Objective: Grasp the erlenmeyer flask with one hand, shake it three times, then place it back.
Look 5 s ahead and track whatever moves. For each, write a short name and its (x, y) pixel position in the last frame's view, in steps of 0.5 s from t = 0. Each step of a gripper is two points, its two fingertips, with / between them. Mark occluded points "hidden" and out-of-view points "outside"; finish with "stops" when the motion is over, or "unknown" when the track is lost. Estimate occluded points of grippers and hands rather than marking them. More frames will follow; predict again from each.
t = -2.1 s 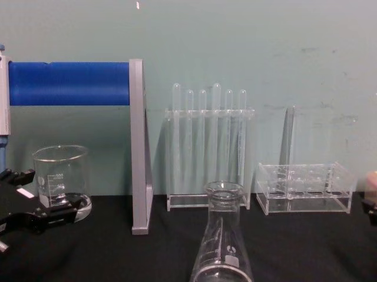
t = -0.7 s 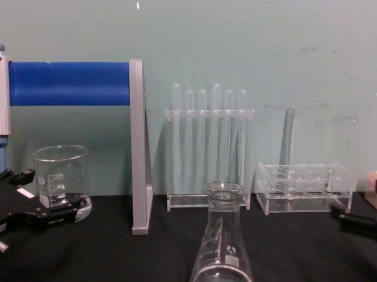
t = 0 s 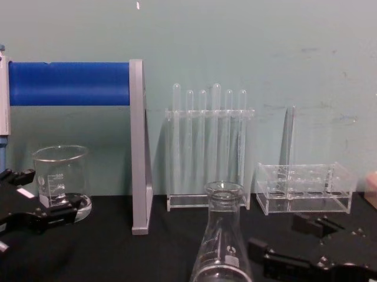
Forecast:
glass erlenmeyer flask: (223, 251) (223, 251) (223, 251) (223, 251) (224, 251) (225, 250) (228, 242) (236, 208) (241, 187) (228, 194) (206, 210)
robot's right gripper: (252, 244)/(294, 217) (228, 233)/(270, 207) (202, 219)/(244, 195) (192, 213)/(235, 190) (192, 213)/(234, 190) (200, 208)/(225, 194) (205, 203)/(224, 193) (215, 159)/(235, 149) (220, 135)/(241, 126) (221, 141)/(242, 132) (218, 144)/(239, 135)

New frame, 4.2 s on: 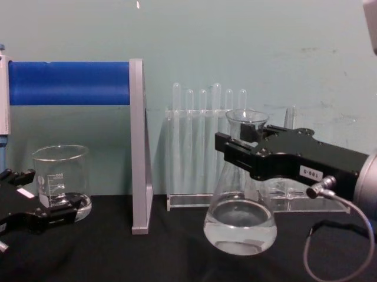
glass erlenmeyer flask: (242, 185) (219, 200) (197, 216) (176, 230) (160, 241) (205, 212) (271, 180) (280, 177) (259, 183) (191, 213) (173, 227)
robot's right gripper: (220, 137)/(241, 128) (221, 142)/(241, 134) (204, 150)/(225, 140) (135, 179)/(159, 165) (95, 201)/(123, 182) (178, 158)/(200, 147) (260, 132)/(280, 125) (289, 128)/(310, 122) (240, 137)/(261, 129) (165, 159)/(188, 148) (143, 171)/(167, 158)

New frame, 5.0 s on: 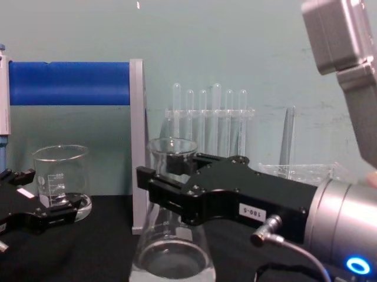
glass erlenmeyer flask: (173, 227) (225, 205) (277, 182) (309, 167) (263, 181) (215, 201) (186, 224) (213, 206) (277, 177) (292, 172) (275, 177)
robot's right gripper: (143, 171)/(167, 158) (216, 138)/(238, 130) (279, 123)/(300, 118) (302, 122)/(324, 117) (254, 131)/(275, 124) (193, 148)/(215, 139) (142, 180)/(166, 166) (186, 153)/(208, 143) (264, 128)/(284, 122) (309, 121)/(330, 116) (291, 125)/(312, 120)

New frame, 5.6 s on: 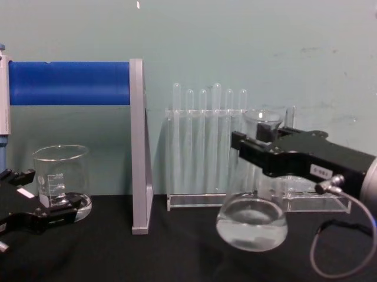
glass erlenmeyer flask: (254, 183) (240, 206) (236, 227) (233, 240) (231, 247) (230, 251) stops
robot's right gripper: (236, 136)/(257, 129) (220, 156)/(241, 148) (214, 178)/(235, 169) (212, 193)/(232, 183) (209, 202)/(230, 192) (209, 207)/(229, 197) (208, 208)/(229, 197) (198, 213)/(239, 192) (201, 216)/(245, 193) (233, 242)/(271, 211) (295, 217)/(336, 193)

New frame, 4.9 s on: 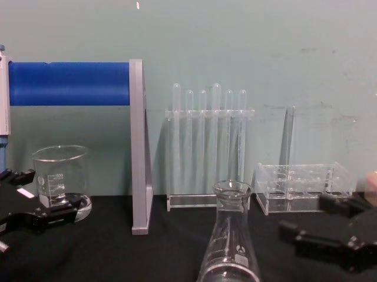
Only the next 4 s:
robot's right gripper: (283, 226)/(322, 199) (333, 179)/outside (331, 202)/outside stops

